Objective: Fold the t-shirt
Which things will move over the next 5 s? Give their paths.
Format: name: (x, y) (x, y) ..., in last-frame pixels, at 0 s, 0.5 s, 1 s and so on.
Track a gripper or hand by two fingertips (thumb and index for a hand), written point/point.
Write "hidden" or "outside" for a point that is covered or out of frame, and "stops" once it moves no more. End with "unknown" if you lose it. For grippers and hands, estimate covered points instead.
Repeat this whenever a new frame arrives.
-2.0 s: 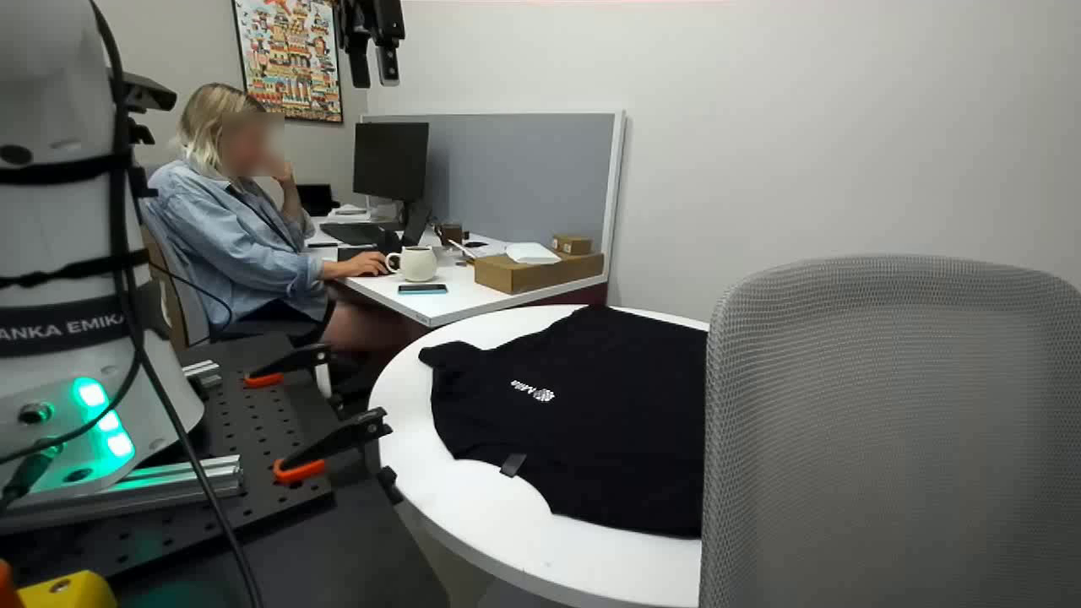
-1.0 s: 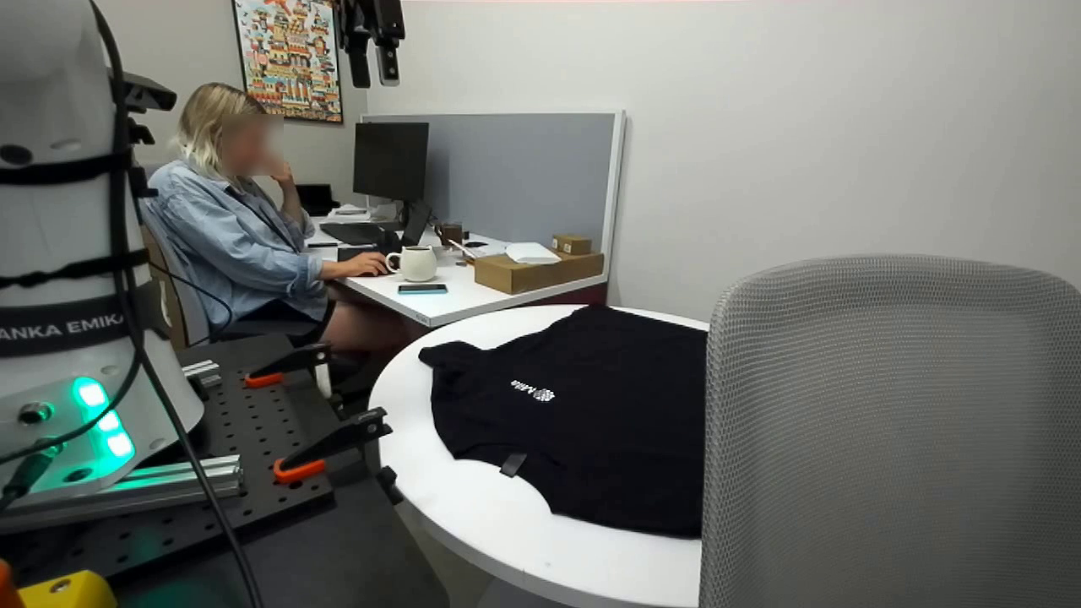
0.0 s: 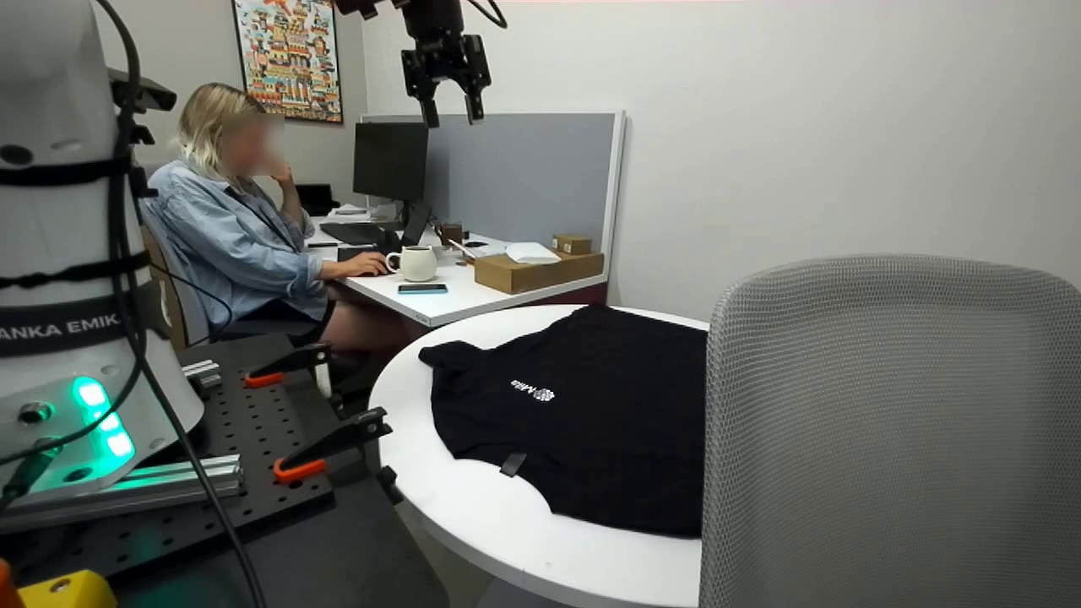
gripper: (479, 125)/(438, 129) (513, 173)/(468, 179) (514, 218)/(469, 222) (496, 254)/(451, 260) (486, 281)/(442, 287) (479, 308)/(435, 313) (485, 329)/(439, 332) (473, 345)/(427, 348) (469, 356)/(422, 361) (464, 372)/(421, 376) (455, 379)/(438, 380)

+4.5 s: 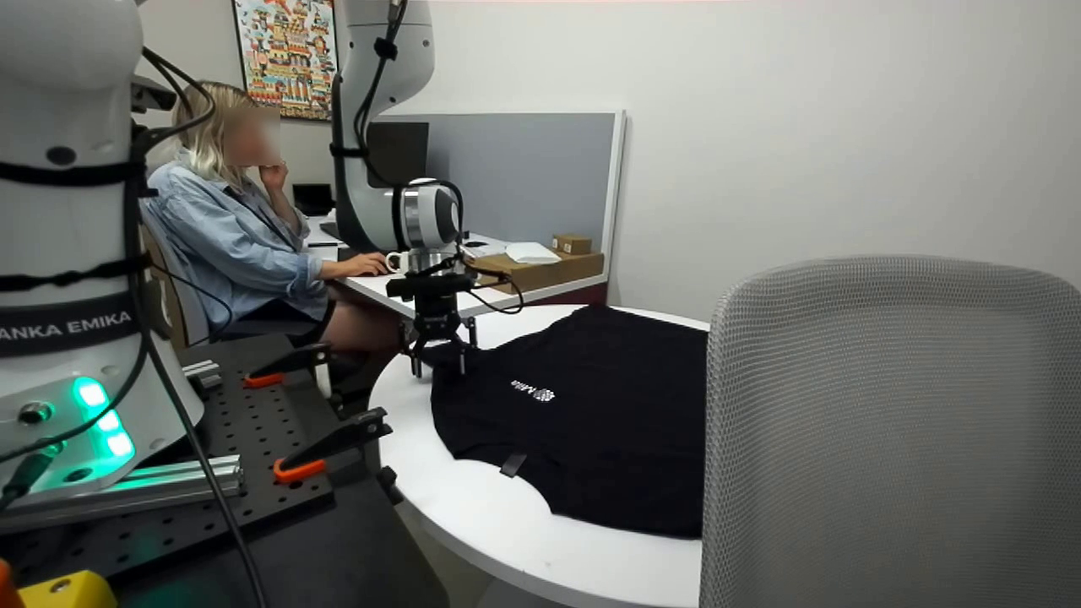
black t-shirt: (605, 414) (599, 409) (593, 403) (584, 387) (576, 370) (573, 363) (577, 366) (583, 375) (590, 382) (593, 385) (599, 389)
gripper: (464, 373)/(422, 377) (454, 378)/(439, 379) (446, 333)/(444, 333) (487, 255)/(485, 254) (499, 225)/(497, 225) (510, 222)/(509, 221) (536, 220)/(534, 219) (534, 259)/(531, 258) (562, 267)/(560, 266) (563, 285)/(562, 284) (590, 295)/(588, 294)

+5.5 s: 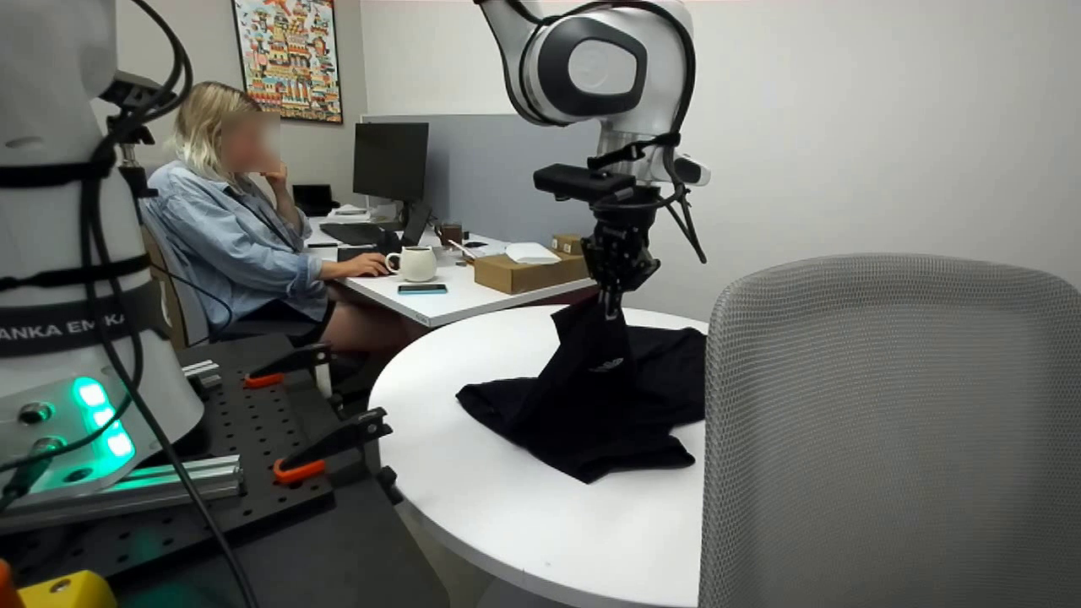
human hand on the left: (265, 172)/(270, 157) (265, 172)/(270, 157) (265, 172)/(270, 157) (265, 172)/(268, 157) (260, 174)/(263, 157) (260, 174)/(264, 157) (262, 174)/(265, 157) (282, 188)/(286, 176) (256, 177)/(266, 158) stops
gripper: (611, 319)/(608, 318) (635, 338)/(609, 323) (650, 301)/(601, 286) (583, 236)/(539, 233) (589, 233)/(548, 234) (598, 257)/(559, 258) (590, 262)/(553, 265) (595, 273)/(560, 278) (602, 294)/(566, 299) (600, 314)/(564, 318) (598, 325)/(561, 329)

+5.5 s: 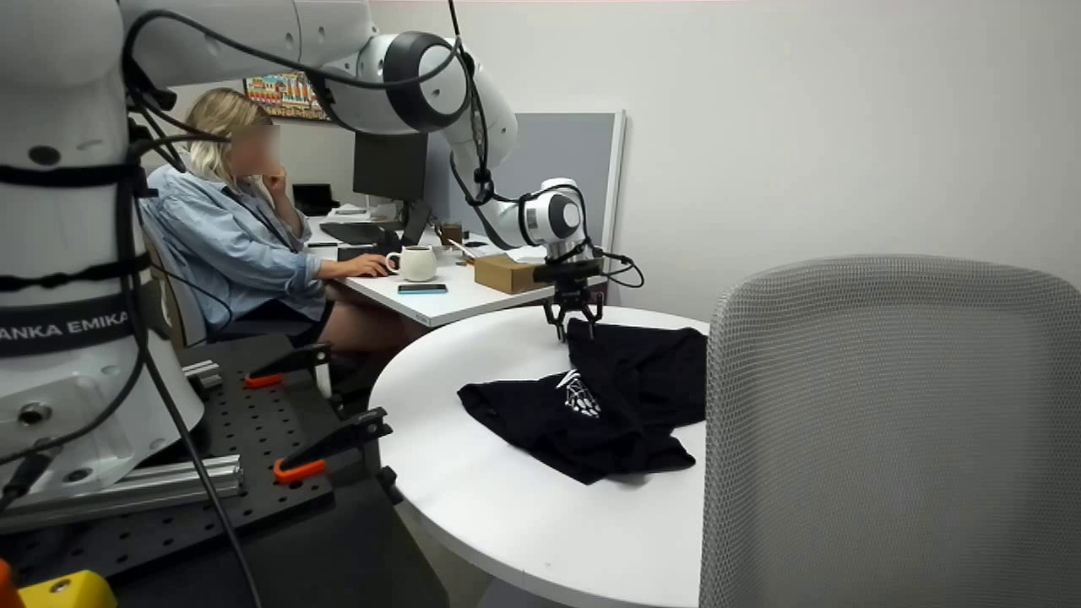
gripper: (593, 338)/(565, 340) (580, 340)/(574, 341) (573, 326)/(572, 327) (589, 296)/(588, 296) (654, 261)/(653, 261) (698, 251)/(697, 251) (723, 239)/(704, 240) (737, 223)/(695, 226) (719, 244)/(676, 245) (659, 304)/(620, 301) (653, 318)/(612, 320)

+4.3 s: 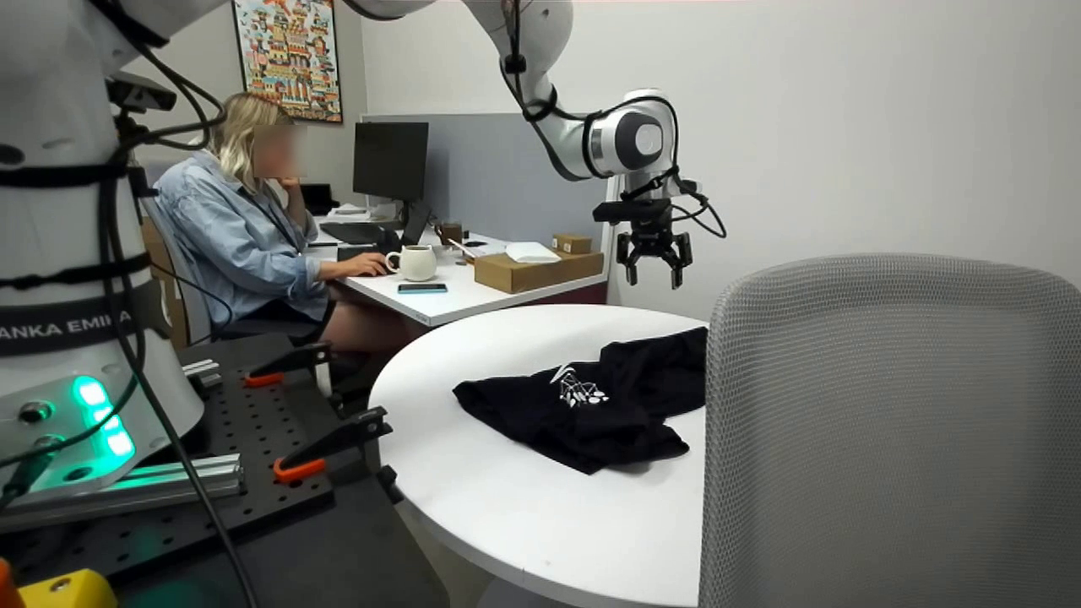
gripper: (676, 288)/(636, 285) (651, 317)/(611, 318) (657, 321)/(616, 323) (666, 326)/(625, 327) (668, 336)/(628, 337) (666, 353)/(636, 353) (653, 363)/(647, 363) (679, 350)/(677, 351) (714, 361)/(712, 361) (743, 371)/(719, 372) (772, 351)/(720, 355)

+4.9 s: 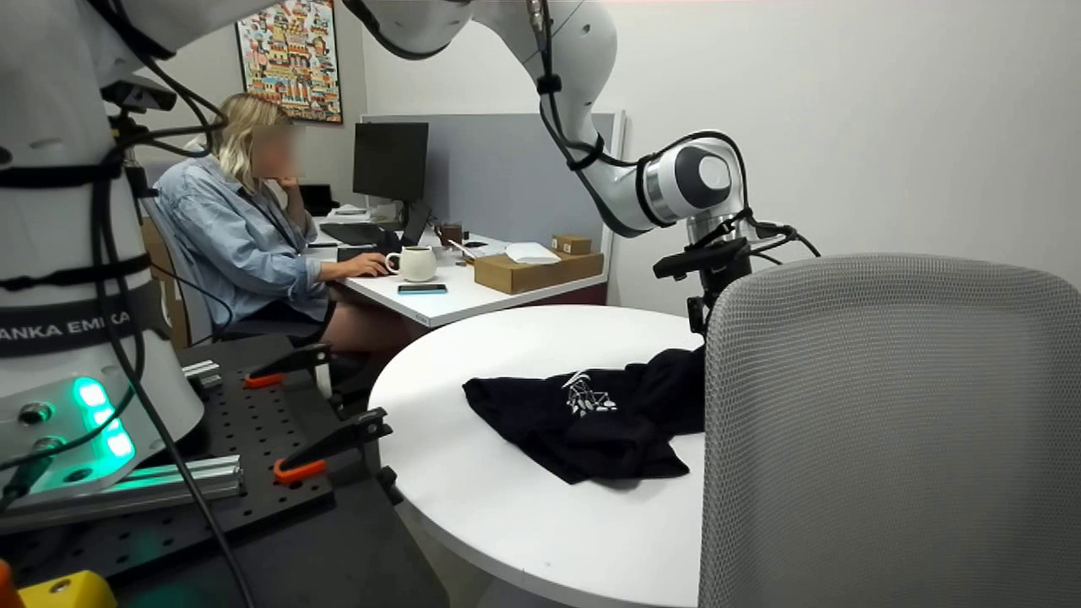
gripper: (767, 355)/(718, 358) (801, 341)/(745, 346) (795, 343)/(739, 347) (722, 331)/(679, 320) (664, 328)/(620, 316) (583, 328)/(536, 317) (561, 325)/(509, 324) (566, 333)/(515, 342) (562, 355)/(508, 362) (567, 376)/(512, 392) (551, 388)/(496, 405)

